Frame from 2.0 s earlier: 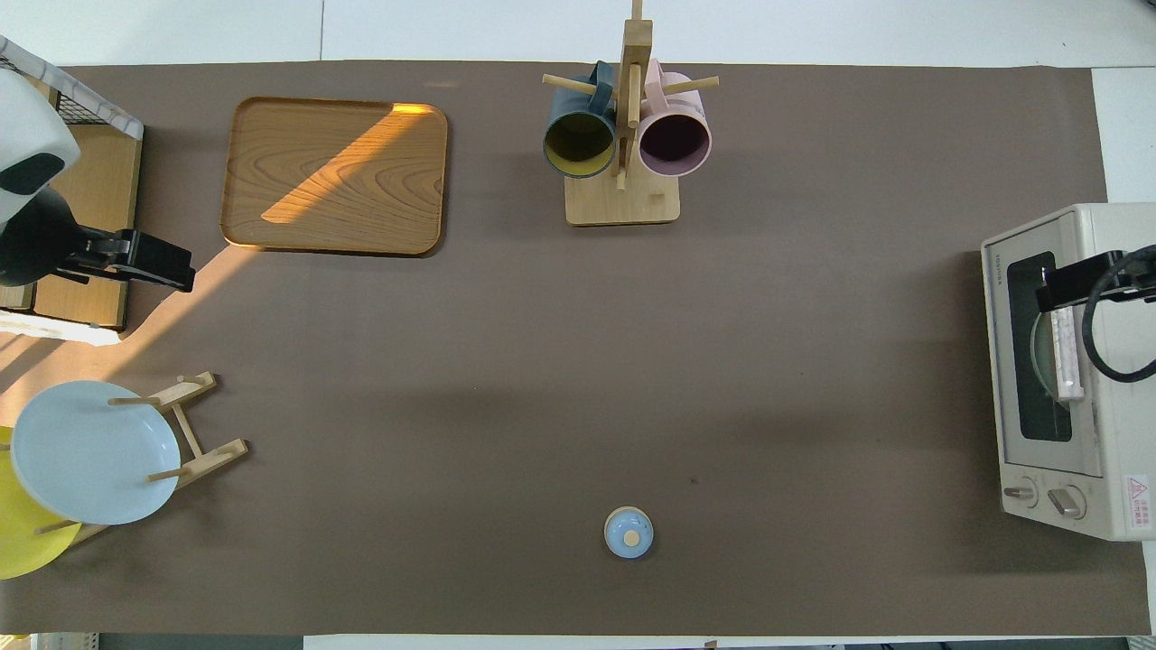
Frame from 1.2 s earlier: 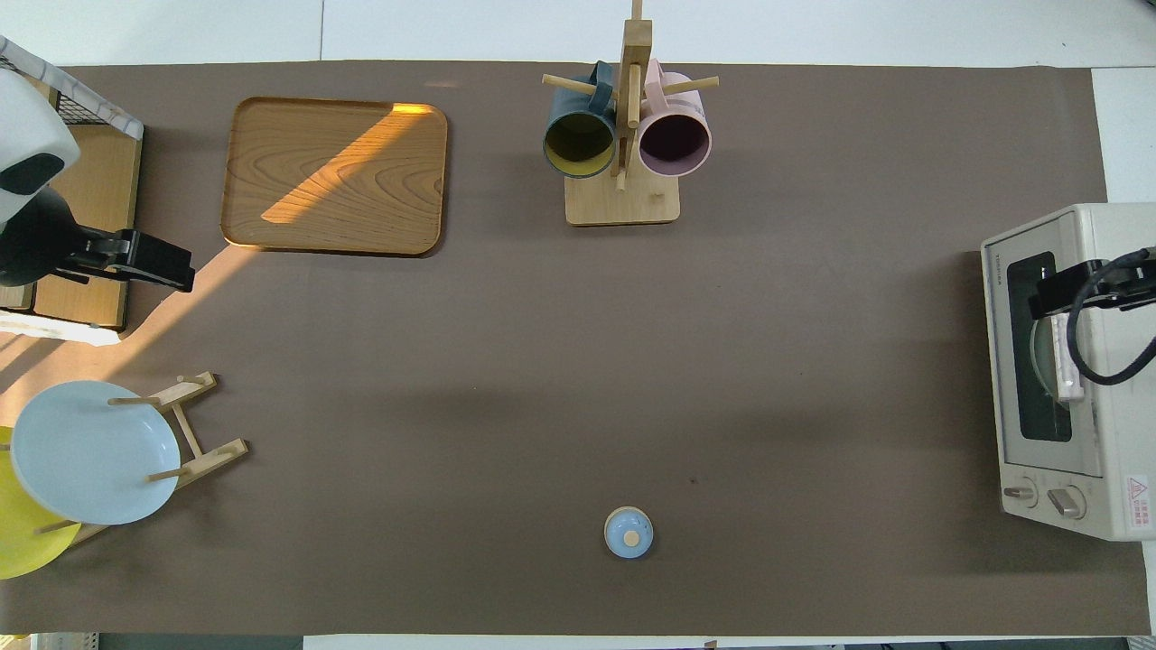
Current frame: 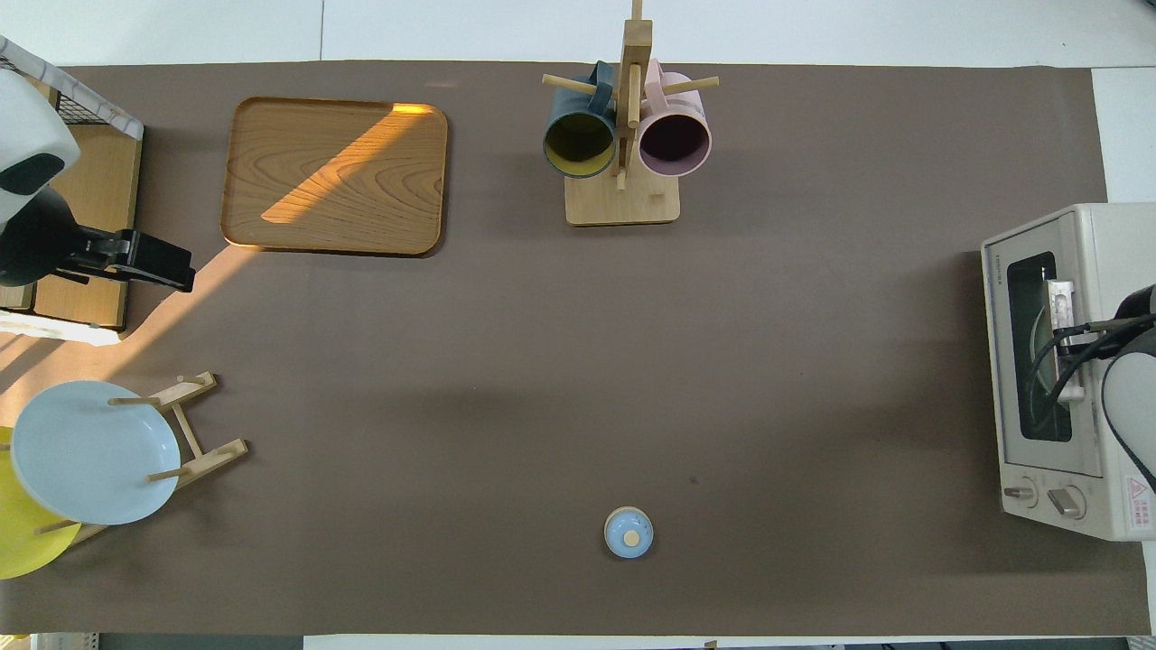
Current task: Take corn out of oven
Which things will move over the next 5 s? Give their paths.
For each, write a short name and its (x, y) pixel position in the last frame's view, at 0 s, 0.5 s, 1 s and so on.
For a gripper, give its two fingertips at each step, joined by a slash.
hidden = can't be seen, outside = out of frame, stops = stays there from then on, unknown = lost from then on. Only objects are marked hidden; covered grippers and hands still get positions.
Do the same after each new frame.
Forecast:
toaster oven door: (1042, 345) (1034, 345) (973, 348) (950, 353) (944, 354) stops
pale green plate: (1089, 345) (1089, 345) hidden hidden hidden hidden hidden (1026, 345) (997, 336) hidden (674, 352)
yellow corn cob: hidden hidden hidden hidden hidden hidden hidden (1015, 347) (986, 337) hidden (686, 354)
robot's right gripper: (1075, 352)/(1075, 352) (1063, 352)/(1062, 352) (928, 350)/(927, 350) (880, 352)/(880, 352) (872, 357)/(871, 357) (859, 360)/(859, 359) (944, 347)/(913, 345) (968, 354)/(932, 356) (936, 355)/(932, 355) (771, 333)/(769, 334) (594, 350)/(592, 349)

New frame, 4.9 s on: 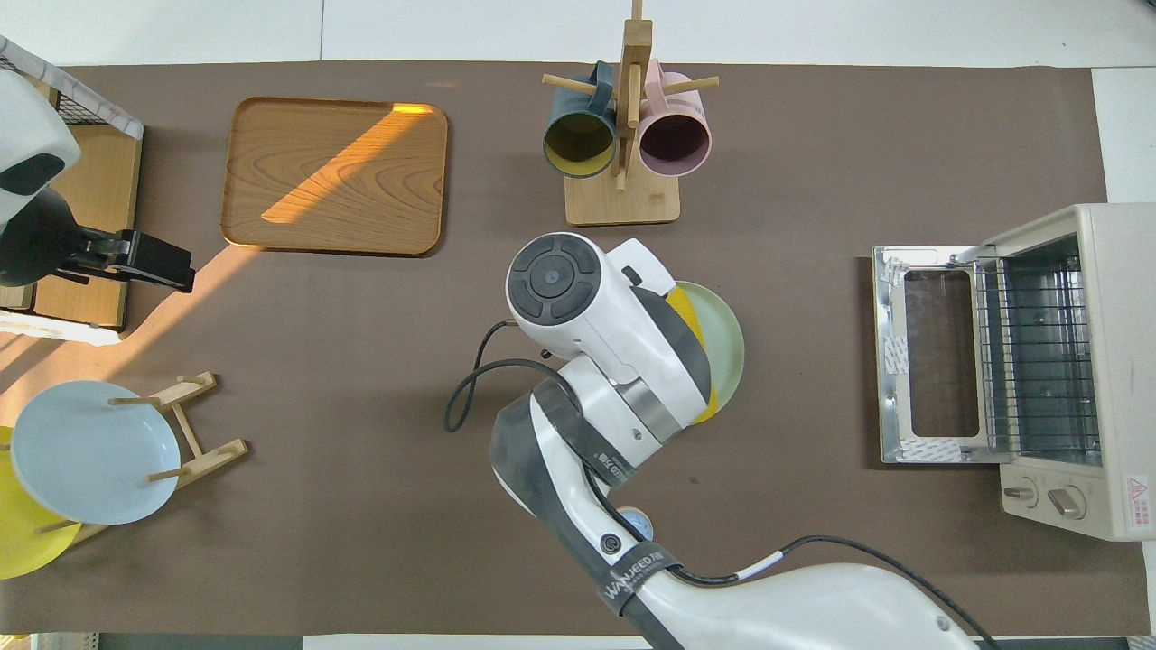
toaster oven door: (941, 354) (941, 354) (941, 354) (941, 354) (941, 354) (941, 354) (950, 353) (1014, 345) (1042, 345) stops
pale green plate: (674, 352) hidden hidden (638, 350) stops
yellow corn cob: (686, 354) hidden hidden (638, 352) (638, 352) (638, 352) (637, 351) (613, 334) (482, 260) (362, 175) (318, 138)
robot's left gripper: (182, 277)/(83, 270) (181, 275)/(83, 268) (219, 274)/(123, 266) (407, 305)/(320, 303) (621, 348)/(547, 356) (675, 335)/(611, 344) (673, 344)/(614, 352) (651, 324)/(614, 330) (472, 227)/(431, 234) (316, 150)/(277, 156) (338, 124)/(303, 127)
robot's right gripper: (609, 351)/(607, 350) (588, 328)/(566, 322) (656, 302)/(655, 302) (792, 331)/(791, 330) (848, 350)/(847, 350) (866, 354)/(865, 354) (880, 352)/(879, 352) (1035, 345)/(1034, 345) (1090, 353)/(1089, 353) (1080, 348)/(1050, 350) (1112, 323)/(1015, 330)

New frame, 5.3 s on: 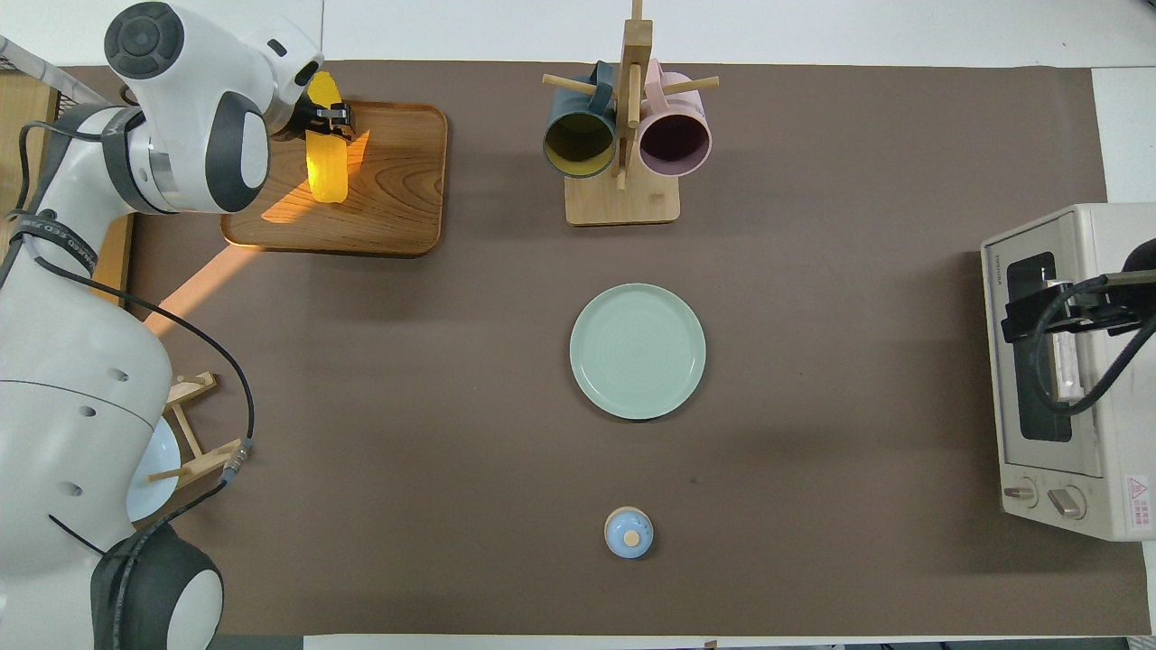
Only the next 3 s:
robot's left gripper: (342, 129)/(307, 130) (348, 123)/(285, 124) (281, 118)/(205, 122) (179, 216)/(81, 222) (186, 301)/(92, 309) (188, 293)/(94, 300) (203, 288)/(111, 294)

